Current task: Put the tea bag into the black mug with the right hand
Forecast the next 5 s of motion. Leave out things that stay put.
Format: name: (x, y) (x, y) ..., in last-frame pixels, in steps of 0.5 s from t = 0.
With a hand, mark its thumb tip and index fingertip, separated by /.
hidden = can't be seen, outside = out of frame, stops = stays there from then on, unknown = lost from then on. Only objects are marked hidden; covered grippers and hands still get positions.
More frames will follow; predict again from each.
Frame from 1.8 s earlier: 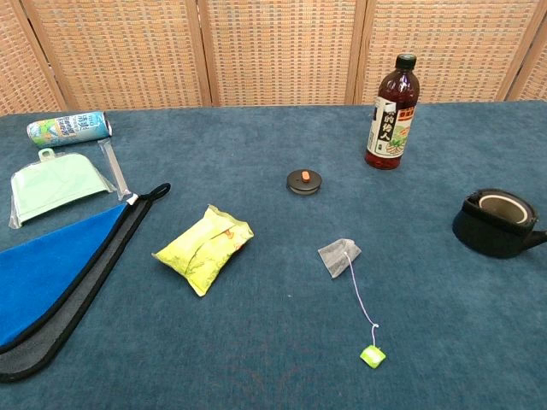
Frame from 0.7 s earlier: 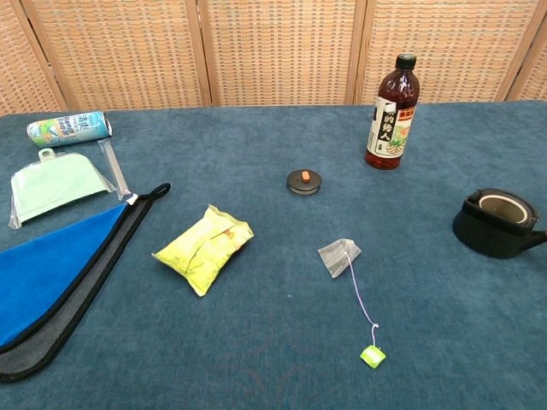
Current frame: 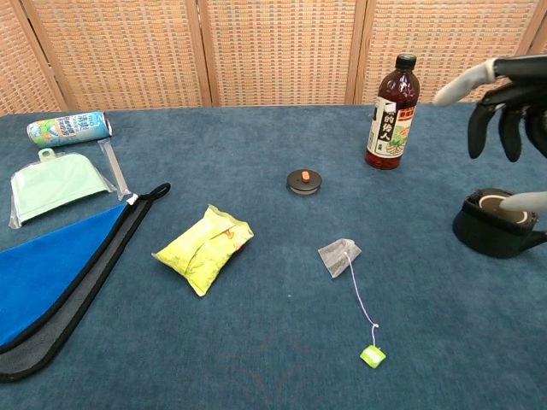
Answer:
right robot hand: (502, 204)/(436, 102) (430, 256)/(349, 172) (398, 303)/(324, 242) (384, 327)/(335, 293) (387, 341)/(346, 315) (390, 358)/(352, 334) (391, 367)/(355, 345) (393, 370)/(360, 348) (392, 369)/(362, 350) (392, 369)/(366, 353) (388, 365)/(368, 354)

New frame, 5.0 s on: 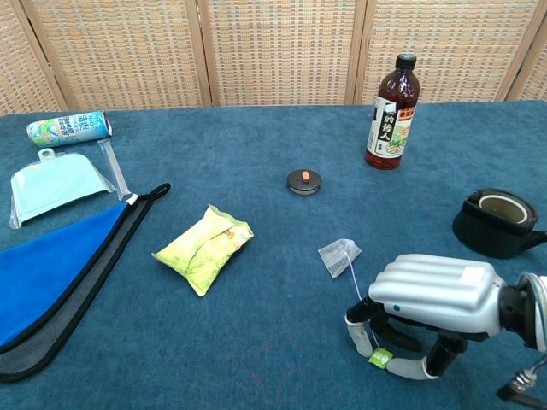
tea bag with green tag: (339, 257) (339, 257) (339, 257) (348, 251) (371, 233) (390, 188) (454, 169) (502, 169) (499, 174) (510, 182) (528, 190)
right robot hand: (388, 365)/(368, 354) (387, 357)/(368, 348) (391, 280)/(371, 270) (402, 194)/(384, 185) (419, 132)/(402, 122) (456, 77)/(440, 67) (511, 49)/(498, 39) (545, 51)/(533, 42) (545, 63)/(541, 53) (545, 76)/(545, 65) (545, 87)/(545, 76)

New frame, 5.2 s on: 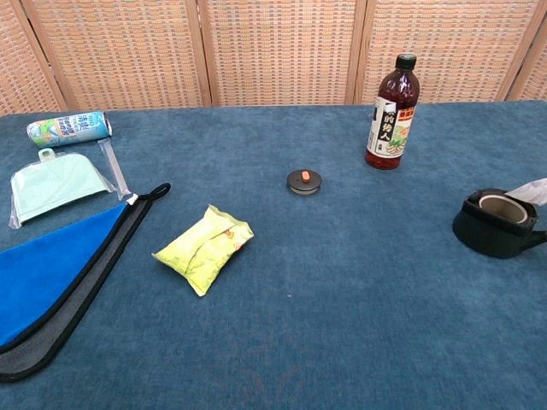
tea bag with green tag: (532, 192) (529, 194) (506, 203) (506, 203) (506, 204) (506, 204) (506, 204) (506, 204) (506, 205) (504, 206) (501, 208)
right robot hand: (545, 91)/(545, 80) (542, 101)/(527, 91) (519, 118)/(504, 109) (515, 143)/(500, 133) (485, 147)/(478, 152) (490, 122)/(473, 138) (527, 112)/(491, 144) (537, 137)/(498, 173) (540, 158)/(507, 194) (536, 172)/(508, 206) (528, 180)/(503, 212)

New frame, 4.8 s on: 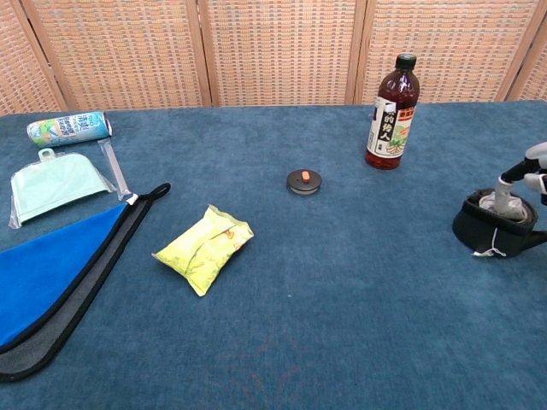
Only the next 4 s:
right robot hand: (526, 179)/(500, 211) (532, 180)/(506, 212) (525, 184)/(501, 215) (525, 188)/(502, 218) (534, 165)/(507, 196) (545, 119)/(514, 151) outside outside outside

